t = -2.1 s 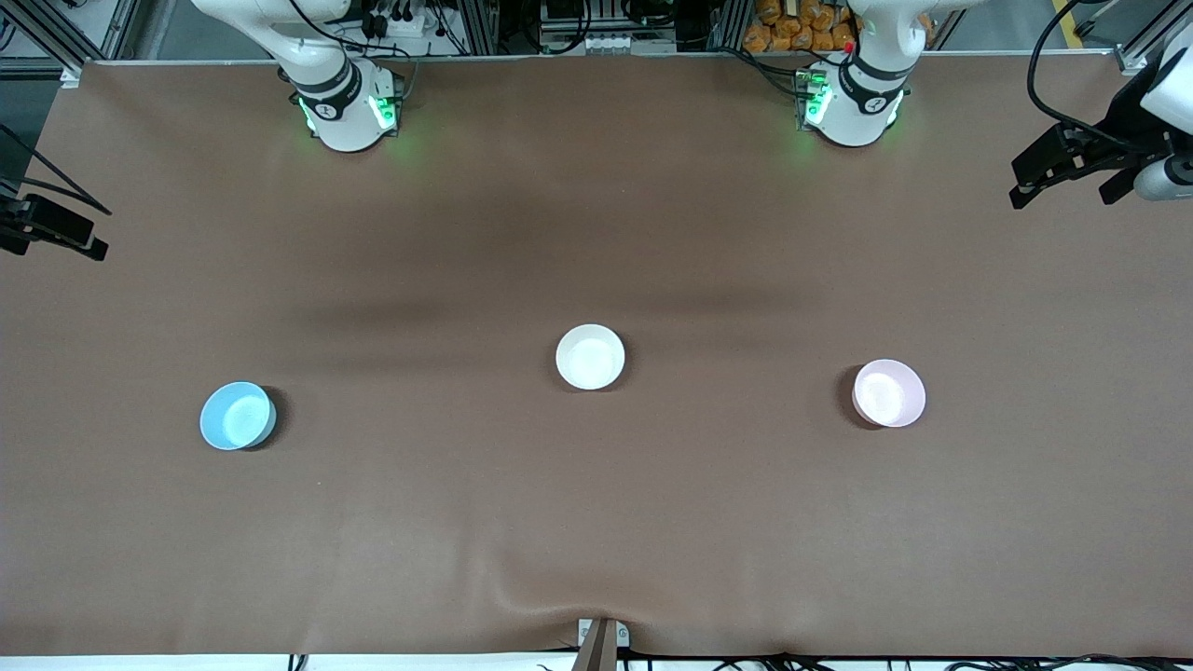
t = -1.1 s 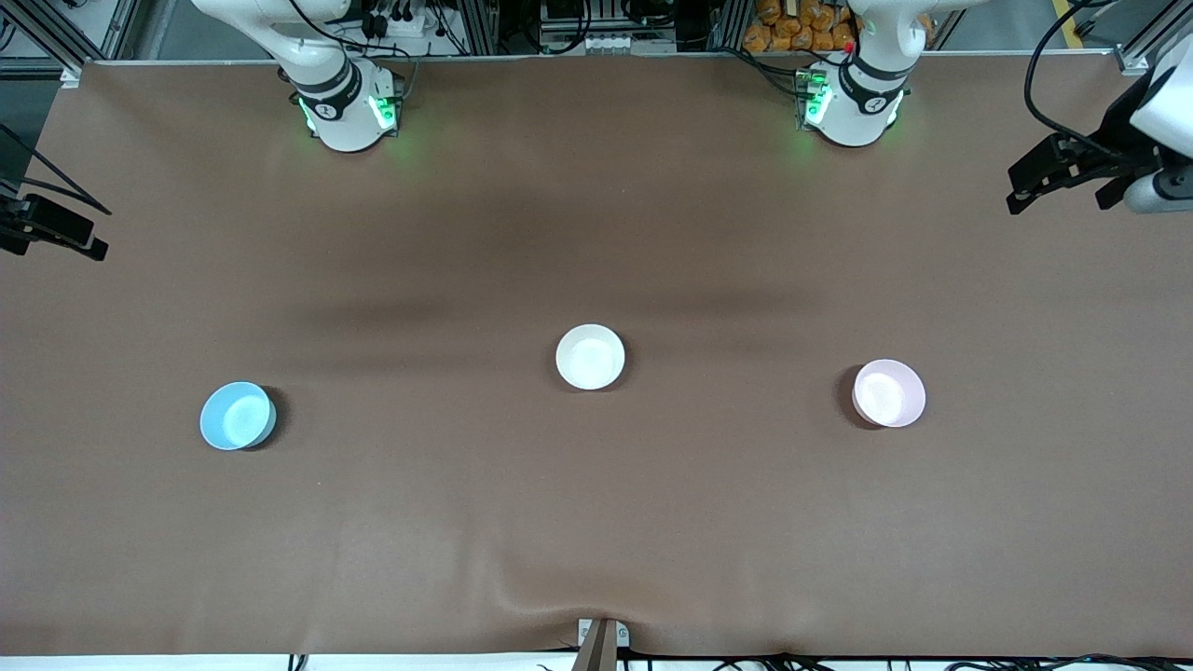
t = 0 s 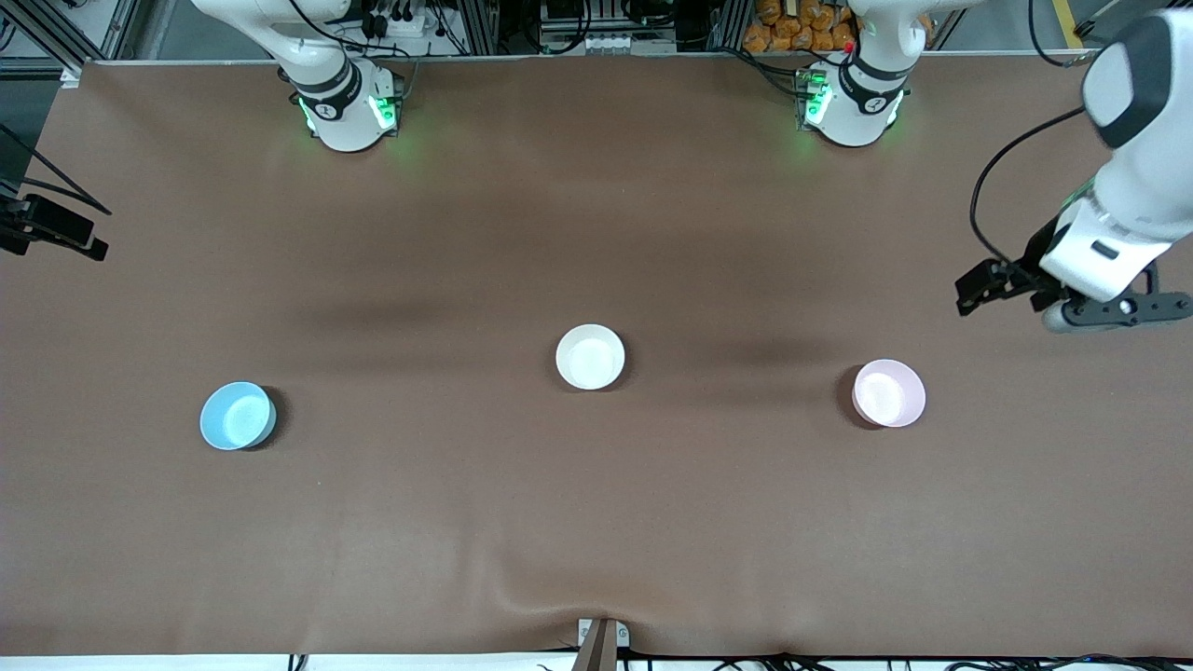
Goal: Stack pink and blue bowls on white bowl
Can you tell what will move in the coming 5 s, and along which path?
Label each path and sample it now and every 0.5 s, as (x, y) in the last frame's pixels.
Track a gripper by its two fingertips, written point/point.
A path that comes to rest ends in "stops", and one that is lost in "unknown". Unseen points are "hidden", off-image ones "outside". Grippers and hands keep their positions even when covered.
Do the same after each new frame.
pink bowl: (889, 393) (889, 393) (889, 393) (889, 393) (890, 393) (891, 393) (889, 393) (886, 392) (888, 393) (895, 395) (843, 373)
robot's left gripper: (962, 313)/(1029, 308) (944, 354)/(1004, 349) (924, 380)/(978, 374) (911, 388)/(959, 382) (896, 392)/(937, 387) (892, 390)/(925, 386) (900, 391)/(932, 387) (902, 390)/(929, 387) (915, 393)/(916, 393) (935, 393)/(937, 393) (907, 372)/(908, 372)
robot's right gripper: (29, 248)/(102, 253) (29, 248)/(102, 253) (29, 248)/(102, 253) (29, 248)/(101, 253) (29, 248)/(101, 253) (34, 245)/(105, 250) (45, 255)/(115, 260) (69, 274)/(136, 279) (96, 311)/(160, 314) (107, 338)/(166, 342) (144, 390)/(197, 395)

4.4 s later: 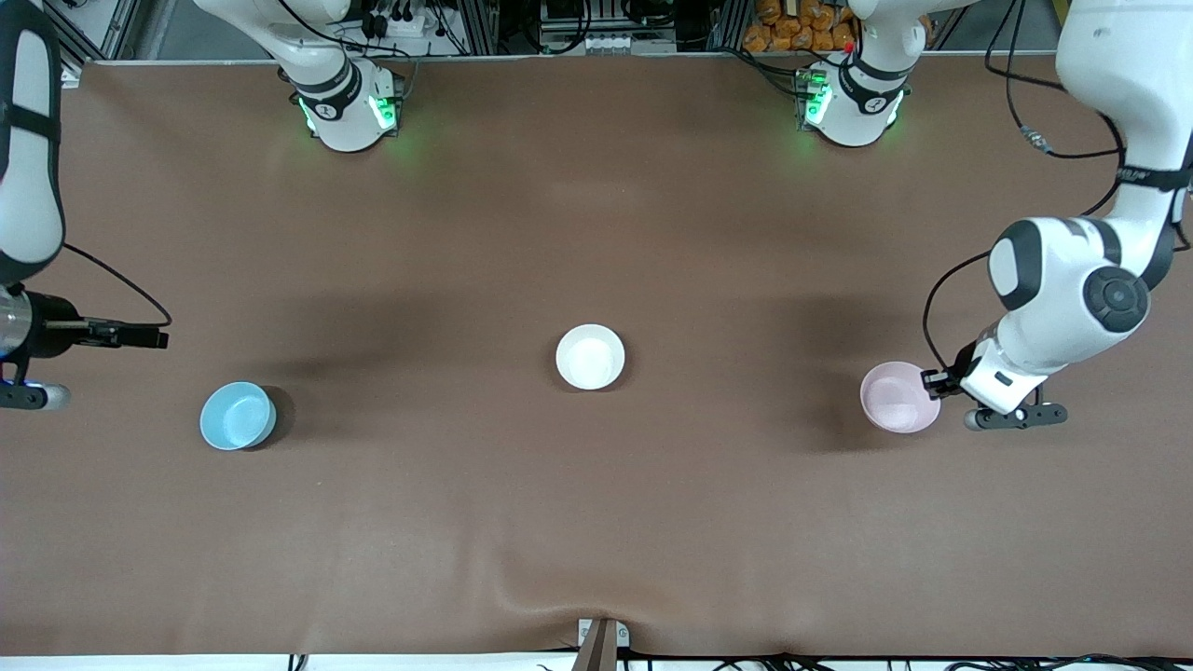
pink bowl: (900, 397) (849, 375) (798, 354) (715, 344) (631, 336) (588, 337) (584, 345) (587, 348) stops
blue bowl: (239, 416) (239, 416) (239, 416) (239, 416) (239, 416) (235, 415) (241, 413) (293, 404) (370, 388) (447, 371) (520, 357)
robot's left gripper: (934, 395)/(935, 395) (911, 374)/(912, 374) (837, 353)/(838, 353) (720, 314)/(722, 314) (644, 321)/(645, 321) (616, 328)/(617, 328) (614, 337)/(615, 337) (617, 339)/(618, 339) (619, 344)/(622, 343) (621, 363)/(663, 354) (798, 333)/(862, 320)
robot's right gripper: (104, 336)/(163, 341) (141, 385)/(195, 391) (135, 403)/(185, 410) (154, 411)/(202, 417) (183, 403)/(222, 409) (209, 405)/(212, 405) (200, 407)/(202, 407) (256, 408)/(258, 408) (341, 391)/(342, 391) (433, 355)/(434, 356) (499, 340)/(501, 341)

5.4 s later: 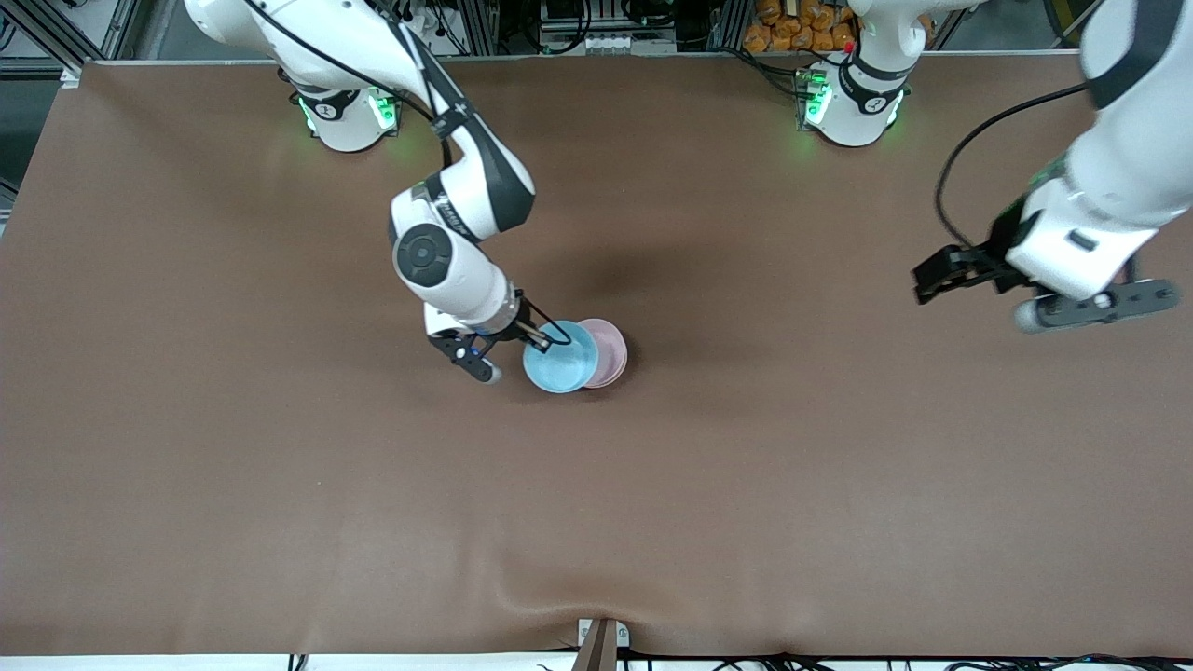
blue bowl: (561, 356) (588, 342) (592, 346) stops
robot's left gripper: (922, 297)/(994, 286) (1001, 271)/(1078, 260) (1008, 240)/(1089, 231) (1010, 231)/(1094, 225) (1034, 221)/(1120, 216) (1026, 217)/(1111, 213) (1026, 218)/(1112, 213) (1026, 218)/(1111, 214) (1025, 219)/(1110, 214) (1025, 218)/(1110, 214) (1022, 203)/(1108, 199)
robot's right gripper: (537, 339)/(538, 340) (564, 324)/(565, 324) (568, 327)/(569, 328) (559, 328)/(578, 344) (454, 329)/(497, 358) (308, 337)/(354, 360) (217, 325)/(267, 347) (134, 291)/(197, 302) (63, 236)/(140, 242) stops

